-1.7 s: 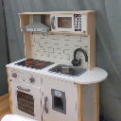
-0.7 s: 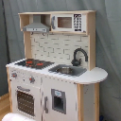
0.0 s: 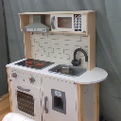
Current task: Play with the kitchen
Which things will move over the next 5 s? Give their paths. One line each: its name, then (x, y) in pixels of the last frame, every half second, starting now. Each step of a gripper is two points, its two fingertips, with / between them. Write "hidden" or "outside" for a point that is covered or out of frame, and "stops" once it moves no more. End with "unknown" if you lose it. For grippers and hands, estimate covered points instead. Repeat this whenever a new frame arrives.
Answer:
white robot gripper: outside outside outside outside outside outside (2, 86)/(4, 100) (6, 86)/(7, 100) (11, 86)/(12, 99) (17, 85)/(17, 98) (21, 86)/(21, 98)

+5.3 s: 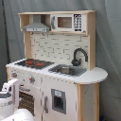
white toy oven door with window and grey handle: (26, 103) (26, 103) (26, 103) (25, 104) (22, 105) (20, 105) (18, 105) (15, 105) (12, 105) (10, 105) (10, 105)
white robot gripper: (23, 85)/(22, 98) (26, 86)/(25, 98) (27, 86)/(26, 98) (26, 89)/(25, 94) (23, 91)/(23, 93) (19, 92)/(19, 94) (17, 93)/(17, 95) (14, 92)/(14, 95) (10, 92)/(10, 95) (8, 92)/(8, 95) (8, 91)/(7, 96)

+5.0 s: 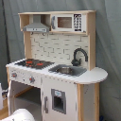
white robot gripper: (8, 91)/(7, 96) (7, 86)/(8, 98) outside outside (0, 70)/(1, 83) (1, 65)/(4, 79) (5, 62)/(9, 75) (8, 60)/(12, 74) (9, 59)/(12, 72) (11, 58)/(12, 71) (15, 61)/(14, 74)

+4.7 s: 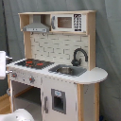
white robot gripper: (12, 58)/(12, 71) (16, 62)/(14, 75) (19, 67)/(16, 78) (21, 74)/(17, 82) (23, 78)/(20, 86) (24, 82)/(22, 89) (24, 83)/(23, 90) (24, 85)/(24, 91) (24, 89)/(25, 95) (25, 92)/(26, 98) (26, 93)/(27, 98)

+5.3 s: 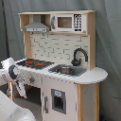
white toy oven door with window and grey handle: (12, 105) (12, 105) (12, 105) (11, 105) (8, 105) (5, 105) (3, 104) (2, 104) stops
white robot gripper: (26, 93)/(26, 98) (25, 94)/(26, 100) (23, 97)/(24, 102) (18, 99)/(18, 105) (12, 99)/(12, 105) (8, 98)/(7, 105) (3, 96)/(2, 104) (3, 94)/(1, 102) (7, 92)/(4, 101) (7, 92)/(4, 100) (7, 93)/(3, 100)

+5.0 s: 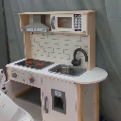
white robot gripper: (7, 93)/(3, 100) (9, 89)/(6, 97) (11, 85)/(9, 93) (14, 83)/(12, 91) (17, 79)/(14, 88) (20, 75)/(16, 84) (23, 70)/(19, 80) (26, 66)/(20, 76) (25, 63)/(19, 73) (22, 60)/(16, 72) (20, 59)/(13, 71)

